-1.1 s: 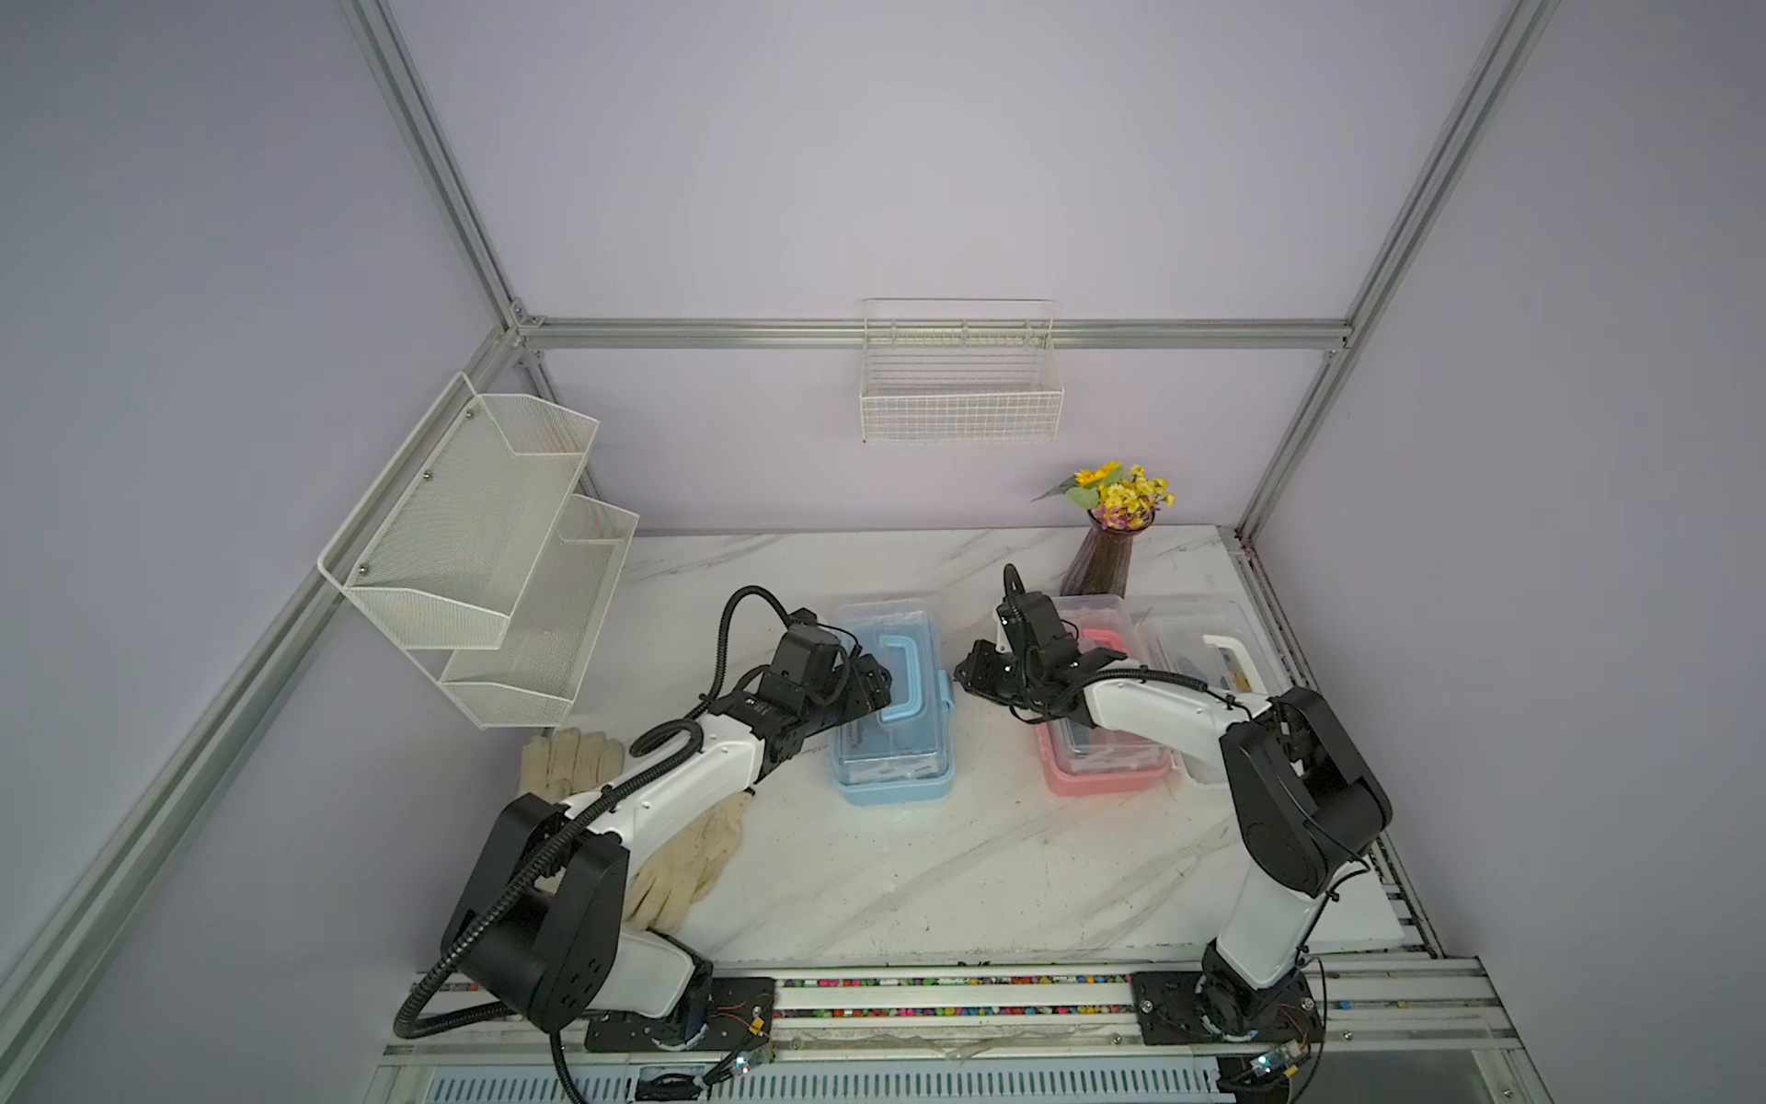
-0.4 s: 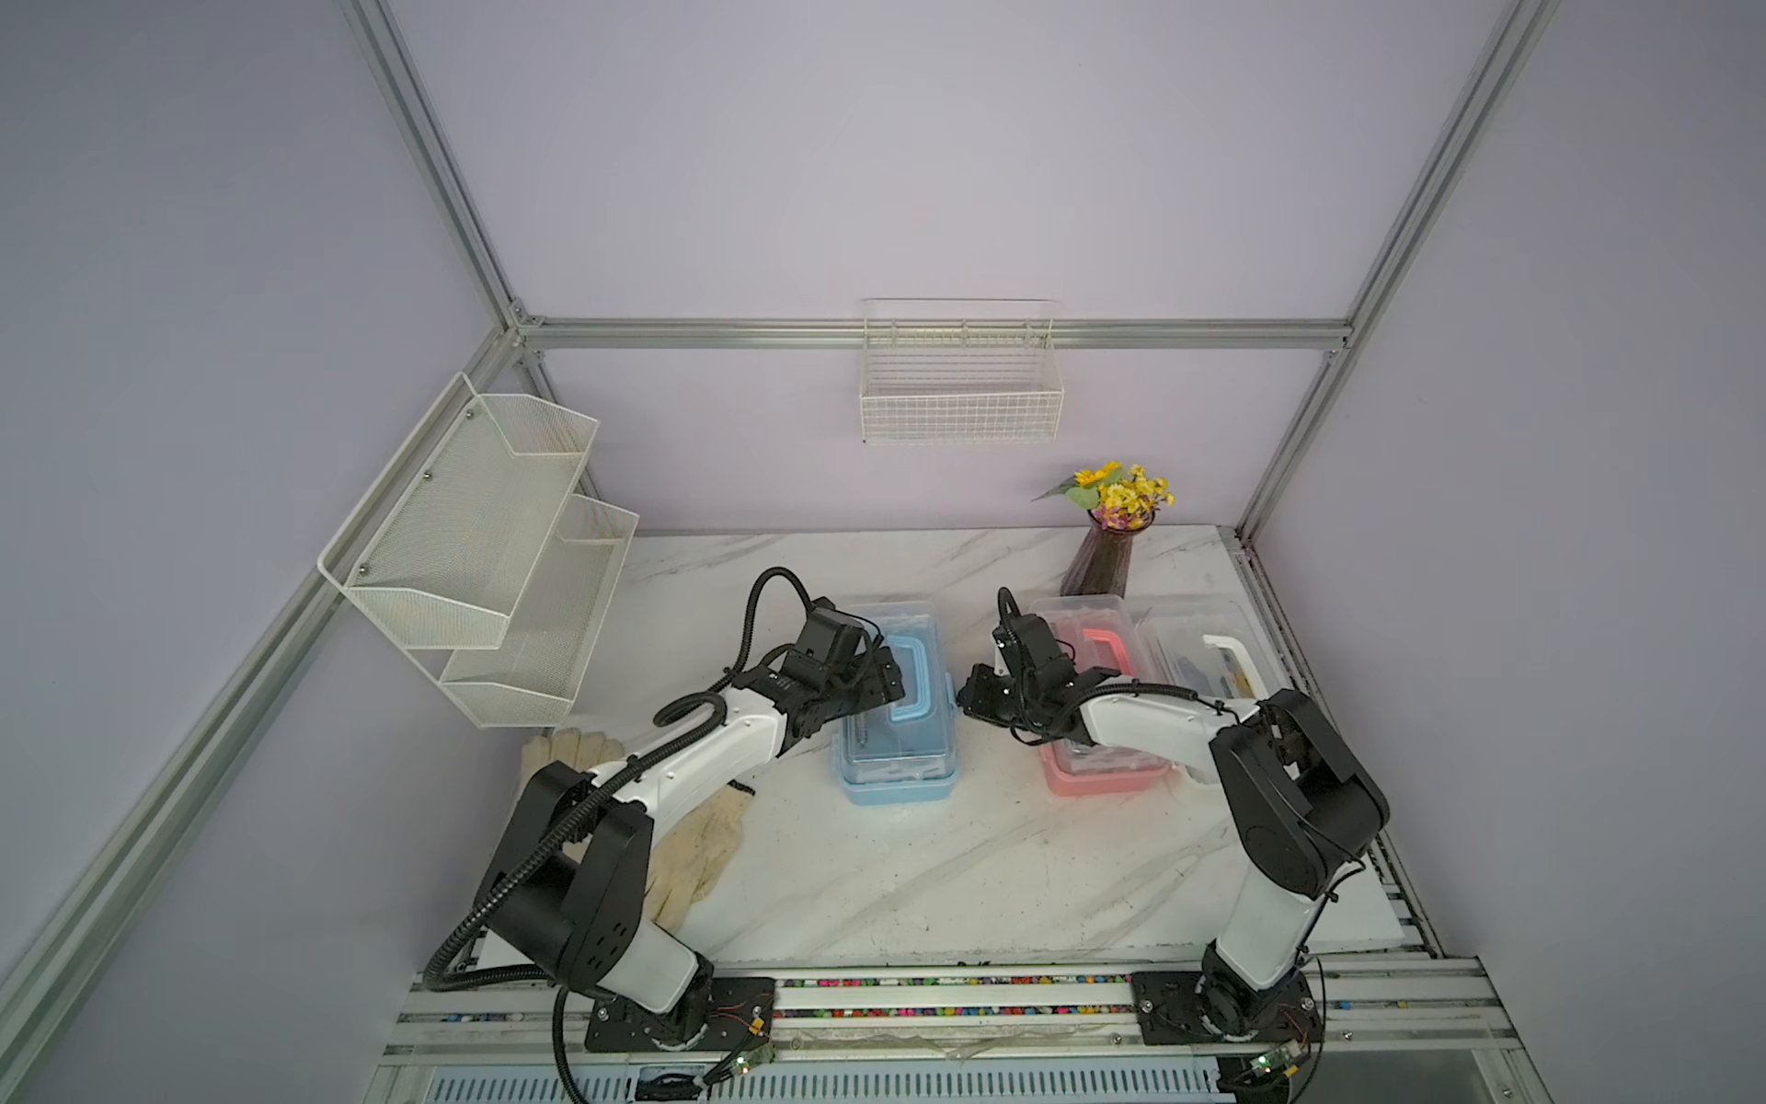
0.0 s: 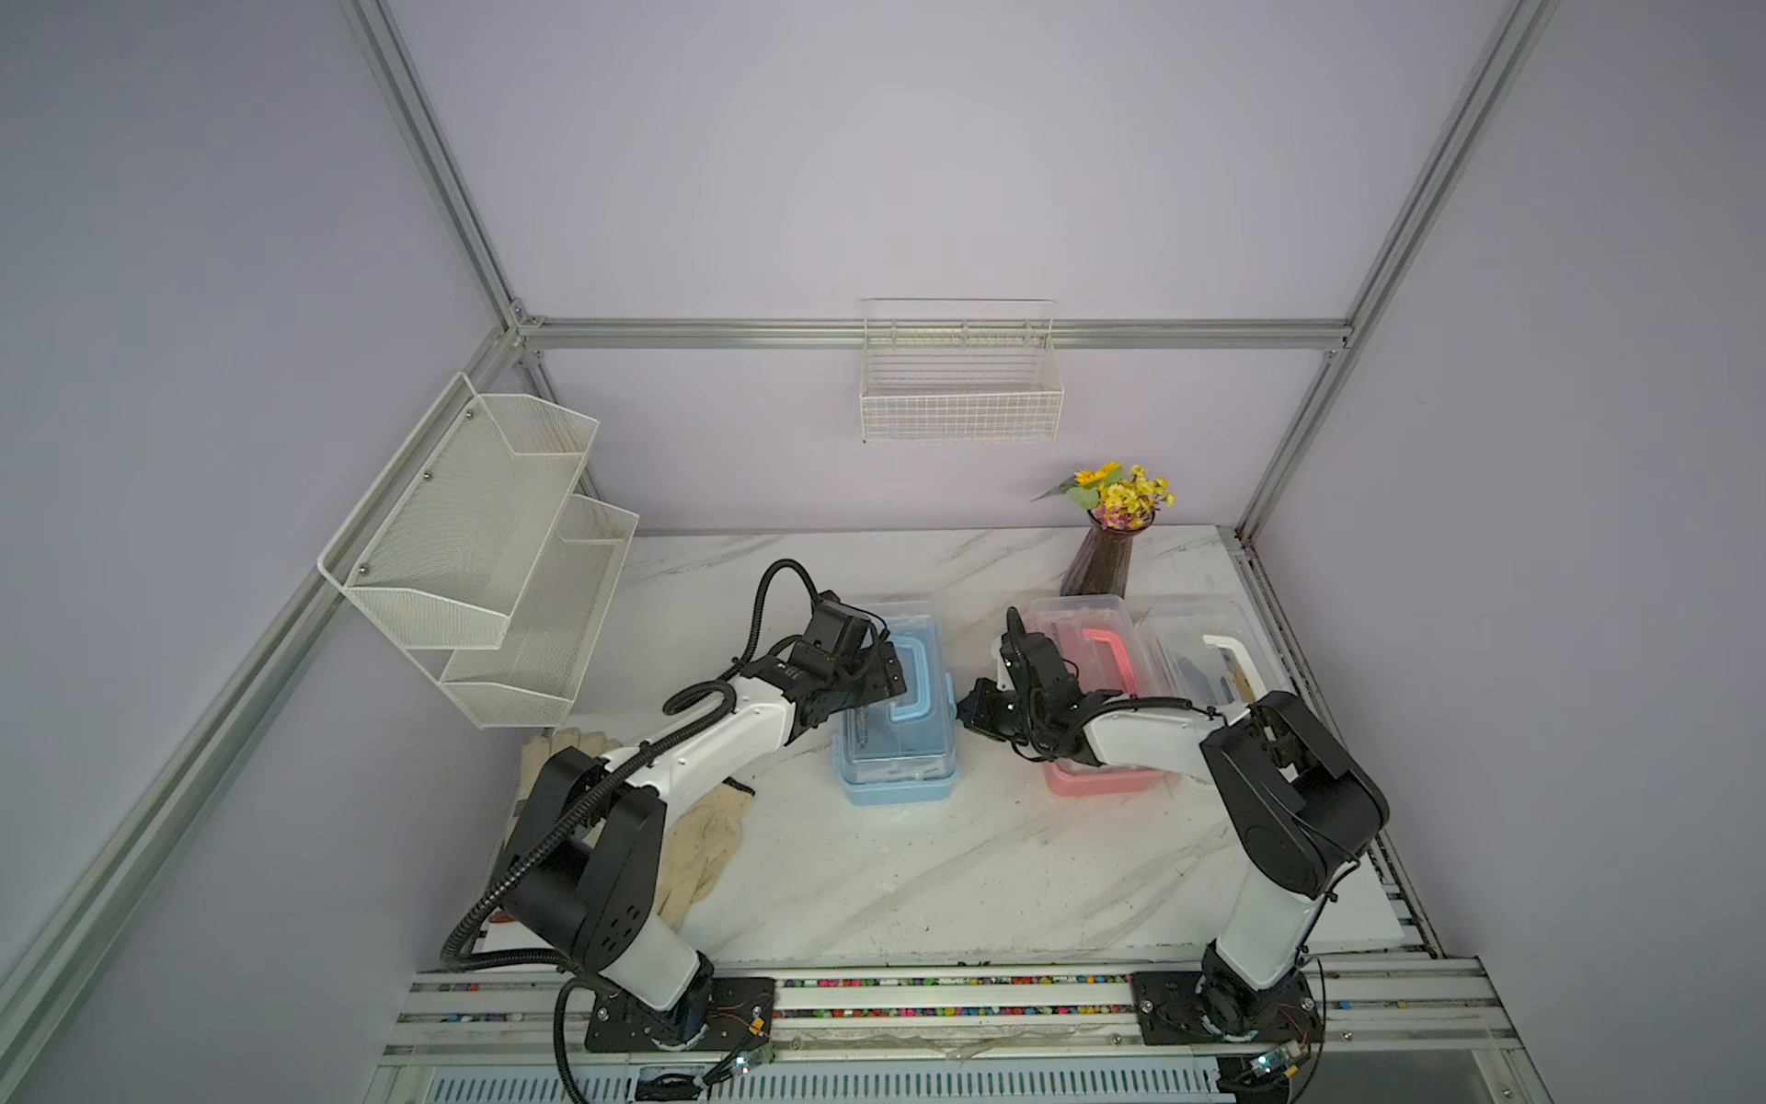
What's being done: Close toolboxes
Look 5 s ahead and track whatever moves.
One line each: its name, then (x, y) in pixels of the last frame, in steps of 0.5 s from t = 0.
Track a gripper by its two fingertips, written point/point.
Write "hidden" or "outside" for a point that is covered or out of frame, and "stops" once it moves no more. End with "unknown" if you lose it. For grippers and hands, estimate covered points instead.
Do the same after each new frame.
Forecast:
blue toolbox with clear lid: (897, 701) (894, 696) (905, 696) (885, 700) (865, 704) (836, 709) (798, 715) stops
pink toolbox with clear lid: (1095, 696) (1095, 696) (1095, 696) (1051, 703) (1006, 710) (965, 716) (930, 718) stops
white toolbox with clear lid: (1214, 693) (1214, 693) (1214, 693) (1214, 693) (1214, 693) (1214, 693) (1214, 693) (1181, 698) (1138, 695) (1104, 685) (1069, 675)
robot's left gripper: (849, 688)/(903, 671) (855, 677)/(908, 662) (857, 672)/(920, 659) (805, 612)/(875, 602) (788, 648)/(856, 637) (780, 652)/(848, 639) (785, 659)/(850, 647) (775, 659)/(842, 647) (769, 665)/(837, 653) (726, 651)/(800, 636) (609, 721)/(679, 687)
robot's right gripper: (952, 708)/(959, 711) (949, 706)/(957, 708) (956, 649)/(980, 652) (1110, 600)/(1173, 622) (1077, 655)/(1137, 675) (947, 666)/(1007, 677) (1264, 617)/(1334, 654) (1208, 654)/(1258, 689) (1091, 666)/(1143, 698) (1128, 616)/(1189, 644) (1158, 655)/(1220, 681)

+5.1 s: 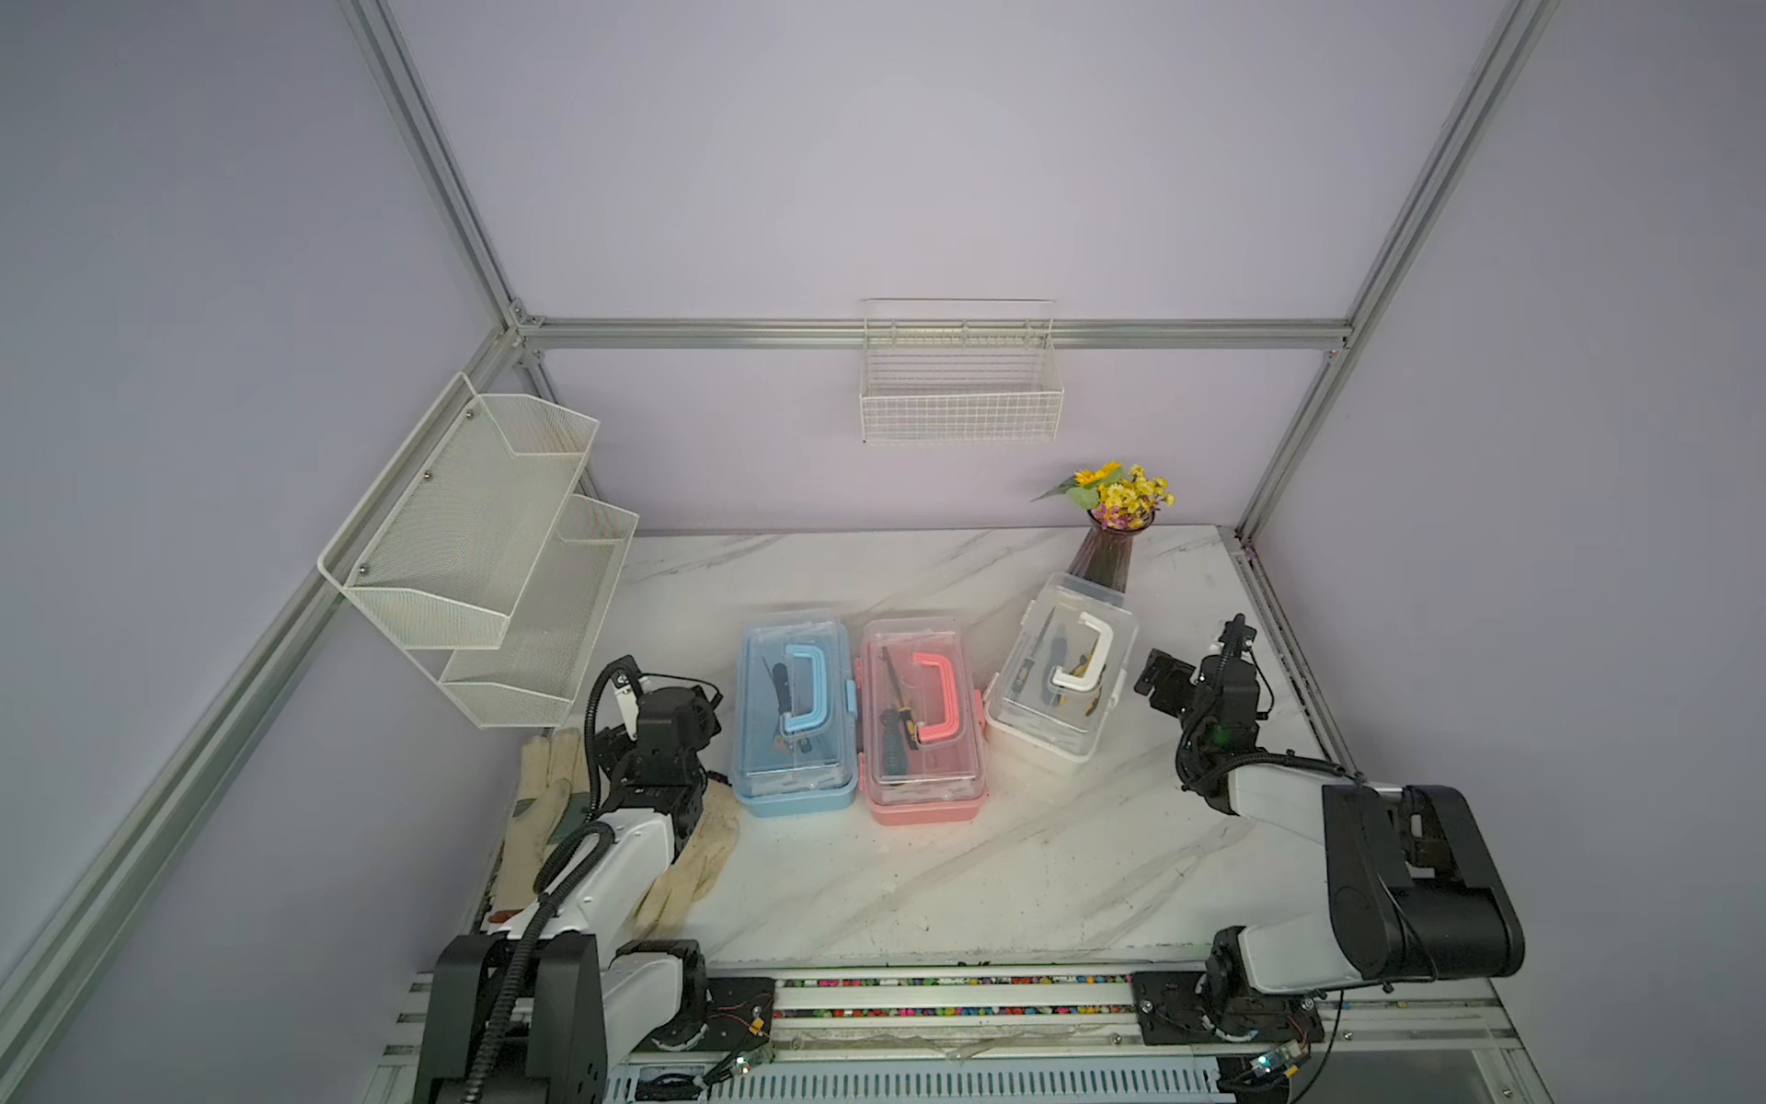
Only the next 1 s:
robot's left gripper: (610, 727)/(679, 693) (617, 701)/(686, 674) (640, 698)/(708, 681)

